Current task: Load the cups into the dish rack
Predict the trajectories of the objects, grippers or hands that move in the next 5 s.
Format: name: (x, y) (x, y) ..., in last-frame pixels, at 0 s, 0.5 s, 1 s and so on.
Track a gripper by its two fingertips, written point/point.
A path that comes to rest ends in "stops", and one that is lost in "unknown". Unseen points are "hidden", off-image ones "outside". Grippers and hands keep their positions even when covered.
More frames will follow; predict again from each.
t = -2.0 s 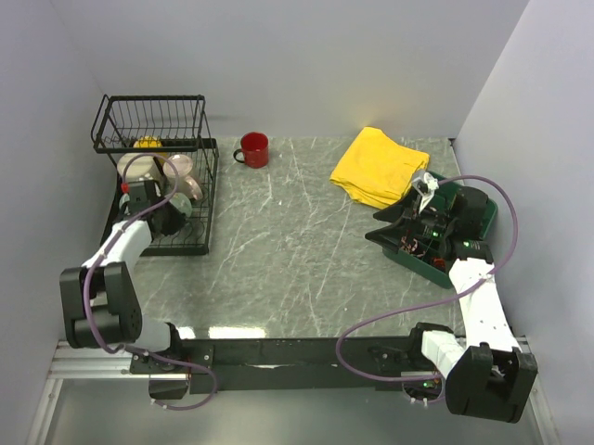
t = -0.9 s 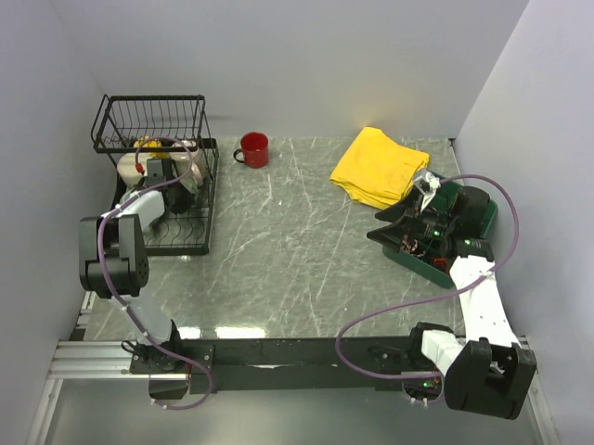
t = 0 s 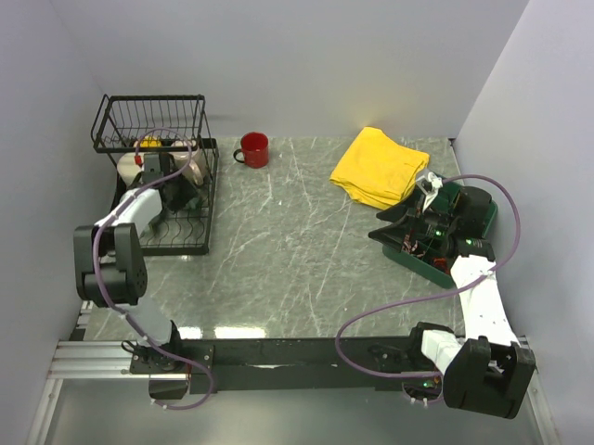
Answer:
red mug: (252, 150) (252, 150) (252, 150) (252, 150) (252, 150) (252, 150) (255, 152) (266, 164) (285, 185) (310, 215) (328, 234)
robot's left gripper: (184, 205)/(197, 194) (172, 198)/(193, 184) (223, 179)/(249, 177) (236, 152)/(262, 153) (231, 142)/(254, 142) (237, 145)/(251, 145) (242, 146)/(249, 146) (249, 147)/(249, 147) (263, 170)/(264, 170) (308, 211)/(308, 211) (319, 219)/(319, 220)
robot's right gripper: (369, 232)/(376, 214) (369, 232)/(376, 215) (369, 233)/(377, 215) (369, 233)/(377, 216) (369, 231)/(377, 215) (369, 231)/(376, 216) (370, 231)/(377, 216) (371, 230)/(379, 216) (371, 229)/(379, 216) (353, 224)/(371, 216) (340, 228)/(363, 226)

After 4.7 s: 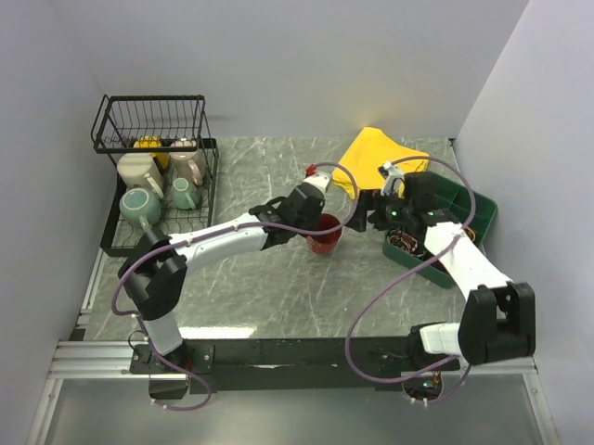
red mug: (323, 233) (332, 234) (344, 229) (359, 211) (368, 201) (361, 205) (334, 211) (328, 211) (320, 211) (285, 207) (223, 207)
robot's left gripper: (313, 220)/(313, 220) (325, 218)/(326, 218) (332, 216)/(339, 218) (312, 202)/(344, 205) (302, 212)/(314, 205) (317, 236)/(310, 237) (332, 246)/(327, 245) (333, 244)/(331, 243) (327, 245)/(326, 244) (292, 236)/(292, 235) (215, 217)/(216, 216)
robot's right gripper: (345, 222)/(367, 220) (340, 231)/(359, 229) (348, 233)/(350, 233) (362, 218)/(364, 218) (387, 167)/(390, 165) (373, 180)/(376, 176) (340, 190)/(342, 187) (337, 189)/(339, 185) (334, 194)/(339, 187) (329, 215)/(353, 177) (346, 230)/(367, 196)

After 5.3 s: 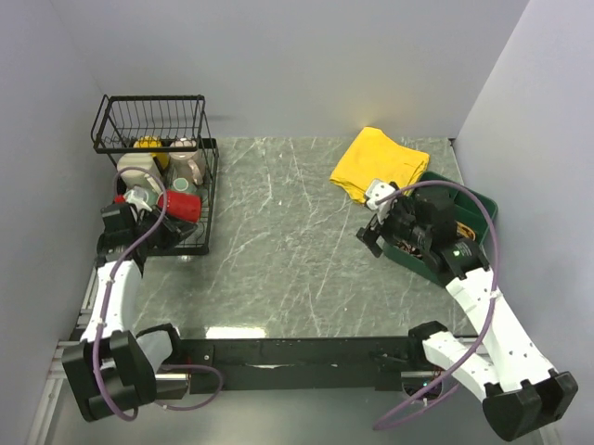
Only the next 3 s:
robot's left gripper: (193, 228)/(195, 225) (182, 231)/(185, 228) (185, 233)/(188, 230) (180, 233)/(192, 226) (165, 215)/(193, 203) (154, 198)/(183, 191) (151, 204)/(182, 198)
robot's right gripper: (356, 235)/(375, 205) (355, 242)/(375, 216) (357, 241)/(378, 215) (361, 238)/(382, 213) (379, 225)/(406, 207) (461, 183)/(506, 192) (467, 194)/(512, 206)

